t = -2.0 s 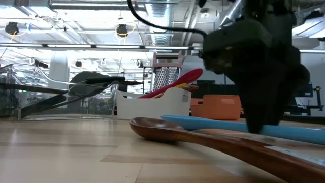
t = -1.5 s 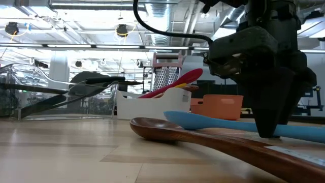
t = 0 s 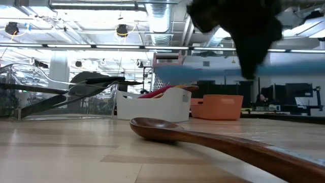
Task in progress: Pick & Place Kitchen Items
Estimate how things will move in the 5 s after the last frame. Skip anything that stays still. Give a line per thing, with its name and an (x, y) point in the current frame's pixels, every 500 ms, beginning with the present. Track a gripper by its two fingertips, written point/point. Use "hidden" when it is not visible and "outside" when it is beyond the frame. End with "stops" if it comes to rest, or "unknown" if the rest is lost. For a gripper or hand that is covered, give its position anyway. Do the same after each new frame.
blue silicone spoon: (245, 72) (223, 43) (207, 47) (192, 28) hidden hidden hidden hidden hidden hidden (145, 2)
robot's right gripper: (248, 83)/(249, 84) (218, 45)/(220, 46) (206, 55)/(206, 55) (191, 48)/(192, 48) outside outside outside outside outside outside outside

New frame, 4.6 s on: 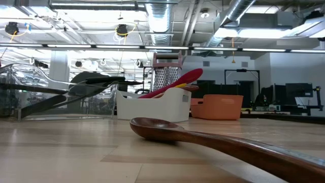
blue silicone spoon: hidden (145, 2) (142, 9) (138, 16) (136, 25) (143, 41) (149, 56) (155, 71) (161, 80) (164, 83) (164, 83)
robot's left gripper: outside outside (143, 3)/(143, 3) (143, 11)/(143, 11) (142, 19)/(142, 18) (164, 39)/(164, 39) (162, 57)/(163, 57) (159, 76)/(159, 76) (162, 84)/(163, 83) (168, 51)/(171, 48) outside
robot's right gripper: outside outside outside outside outside outside (215, 3)/(215, 3) (215, 6)/(215, 6) (216, 9)/(216, 9) (216, 10)/(216, 10) (213, 15)/(213, 15)

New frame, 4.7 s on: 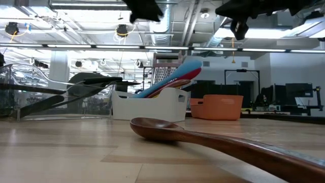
dark wooden spoon: (234, 145) (234, 145) (234, 145) (234, 145) (234, 145) (234, 145) (234, 143) (234, 135) (228, 132) (213, 125) (205, 124)
robot's left gripper: (162, 23)/(164, 19) outside outside outside outside outside outside outside outside outside outside
robot's right gripper: (215, 12)/(215, 12) (214, 10)/(214, 10) outside outside outside outside (196, 122)/(196, 122) (244, 162)/(244, 162) (214, 146)/(214, 146) (207, 132)/(207, 132) (198, 67)/(198, 67)

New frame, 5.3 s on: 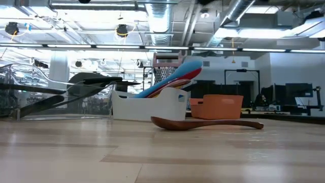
robot's left gripper: outside outside outside outside outside outside (198, 20)/(198, 19) (230, 53)/(230, 53) (229, 84)/(229, 84) (225, 88)/(229, 86) (223, 89)/(233, 84)
robot's right gripper: (202, 7)/(202, 7) outside outside outside outside outside outside outside outside outside outside

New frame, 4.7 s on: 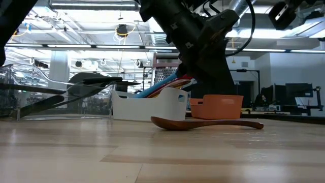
dark wooden spoon: (205, 124) (205, 124) (205, 124) (205, 124) (199, 123) (204, 112) (200, 59) (185, 19) (166, 41) (147, 64) (145, 74)
robot's left gripper: (224, 89)/(231, 85) (223, 90)/(233, 84) (202, 121)/(212, 120) (197, 129)/(204, 130) (205, 128)/(206, 128) (211, 121)/(211, 121) (217, 53)/(217, 53) (194, 2)/(195, 1) (176, 39)/(176, 39) (154, 57)/(154, 57) (150, 72)/(150, 72)

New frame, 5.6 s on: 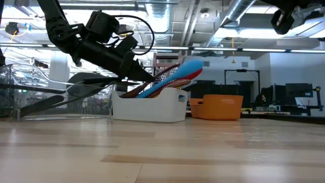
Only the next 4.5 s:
blue silicone spoon: (165, 83) (168, 85) (171, 88) stops
dark wooden spoon: (148, 83) (149, 87) (150, 92) stops
robot's left gripper: (154, 79)/(154, 79) (152, 75)/(154, 75) (150, 47)/(151, 46) (150, 39)/(150, 38) (153, 6)/(153, 6) outside (91, 0)/(91, 0) (89, 20)/(89, 20) (88, 36)/(88, 36) (83, 32)/(83, 32)

